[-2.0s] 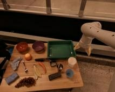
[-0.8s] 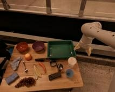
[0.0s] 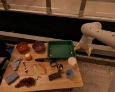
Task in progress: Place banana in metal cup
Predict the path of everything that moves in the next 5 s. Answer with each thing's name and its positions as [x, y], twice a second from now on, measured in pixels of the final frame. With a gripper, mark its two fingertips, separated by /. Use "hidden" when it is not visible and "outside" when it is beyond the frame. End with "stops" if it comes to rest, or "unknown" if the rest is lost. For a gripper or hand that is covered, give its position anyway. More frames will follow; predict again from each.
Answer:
robot's right gripper: [76, 50]/[90, 55] [74, 50]/[88, 54] [60, 56]/[74, 56] [49, 68]/[63, 64] [37, 77]/[51, 70] [37, 77]/[51, 70] [38, 73]/[51, 68] [33, 67]/[47, 62] [26, 67]/[39, 61] [22, 67]/[35, 60] [24, 68]/[37, 62]

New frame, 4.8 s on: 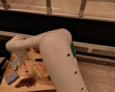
yellow banana peel: [37, 72] [37, 72] [37, 72] [37, 72] [36, 72] [36, 72] [35, 70] [37, 66] [42, 61] [49, 60] [53, 59]
robot's right gripper: [22, 67]/[35, 61] [27, 69]/[40, 64] [27, 72]/[39, 67] [28, 72]/[40, 68] [30, 72]/[41, 68] [34, 71]/[38, 70] [34, 69]/[37, 68] [34, 62]/[37, 61] [39, 56]/[43, 55] [48, 55]/[51, 55] [52, 55]/[55, 55]

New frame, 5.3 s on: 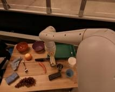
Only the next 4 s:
yellow banana peel: [52, 60] [55, 59] [62, 60] [62, 62] [61, 64] [60, 66] [60, 66] [60, 66] [61, 66]
robot's right gripper: [52, 55]/[55, 55] [55, 55]/[58, 55] [62, 57]/[66, 57] [62, 59]/[65, 59] [60, 61]/[64, 61] [59, 63]/[63, 63] [57, 64]/[64, 65] [55, 63]/[67, 64] [56, 60]/[68, 62]

